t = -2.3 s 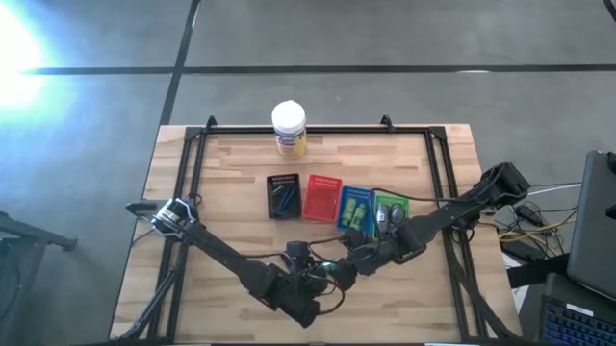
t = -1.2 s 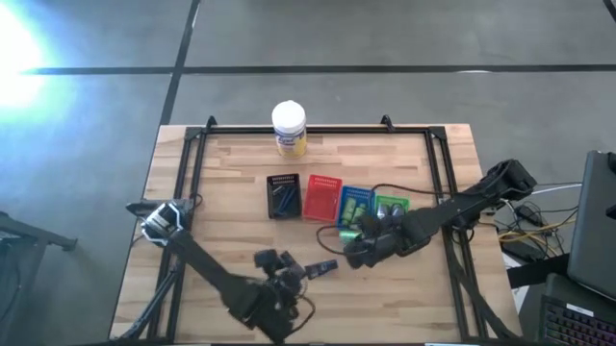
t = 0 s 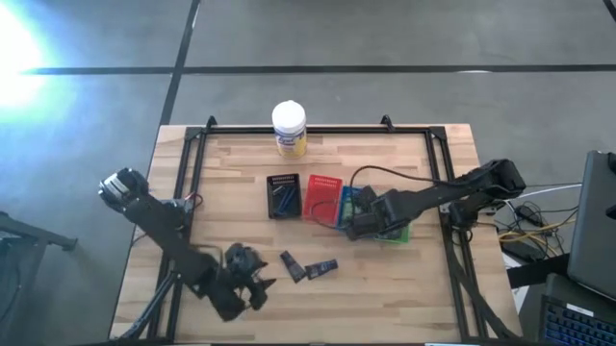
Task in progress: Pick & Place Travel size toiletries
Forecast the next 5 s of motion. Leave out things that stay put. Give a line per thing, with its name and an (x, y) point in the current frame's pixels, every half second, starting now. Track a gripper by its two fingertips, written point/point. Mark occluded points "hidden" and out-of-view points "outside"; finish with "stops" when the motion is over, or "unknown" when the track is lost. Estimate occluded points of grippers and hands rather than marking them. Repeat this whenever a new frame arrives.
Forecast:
robot's left gripper: (269, 267)/(277, 282) (282, 256)/(288, 272) (283, 256)/(289, 272) (289, 258)/(294, 274) (289, 257)/(294, 273) (291, 269)/(289, 288) (293, 251)/(285, 267) (297, 251)/(286, 264) (293, 255)/(285, 267) (288, 263)/(284, 270) (280, 269)/(279, 278)
robot's right gripper: (357, 215)/(372, 206) (345, 224)/(360, 211) (360, 208)/(379, 196) (356, 199)/(371, 191) (353, 224)/(360, 217) (350, 239)/(358, 228) (360, 255)/(373, 239) (356, 255)/(373, 240) (353, 255)/(370, 242) (352, 254)/(368, 242) (347, 243)/(366, 233)

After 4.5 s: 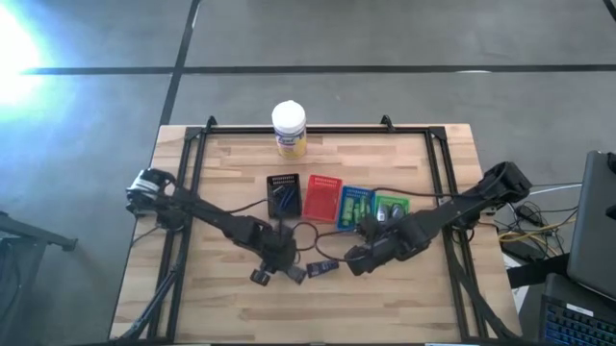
dark gray toiletry tube: (292, 271) (288, 270) (292, 240) (307, 203) (316, 202) (324, 202) stops
robot's left gripper: (288, 263)/(284, 270) (280, 269)/(279, 278) (278, 242)/(282, 248) (303, 203)/(308, 205) (316, 198)/(322, 199) (316, 202)/(325, 203) (323, 240)/(325, 255) (326, 254)/(328, 274) (338, 262)/(340, 282) (339, 262)/(340, 270) (324, 188)/(331, 191)
robot's right gripper: (352, 254)/(368, 242) (347, 243)/(366, 233) (339, 230)/(357, 225) (338, 212)/(355, 205) (341, 188)/(356, 180) (346, 190)/(358, 183) (345, 220)/(353, 209) (354, 241)/(367, 225) (364, 244)/(379, 226) (370, 245)/(383, 227) (387, 223)/(403, 213)

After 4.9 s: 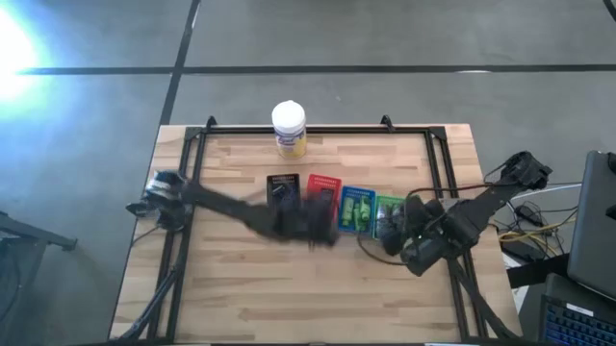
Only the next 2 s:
robot's left gripper: (327, 210)/(333, 215) (323, 179)/(330, 180) (321, 184)/(333, 187) (310, 186)/(315, 198) (271, 200)/(273, 211)
robot's right gripper: (384, 227)/(400, 216) (389, 221)/(404, 212) (391, 219)/(406, 210) (384, 208)/(395, 196) (384, 197)/(388, 187)

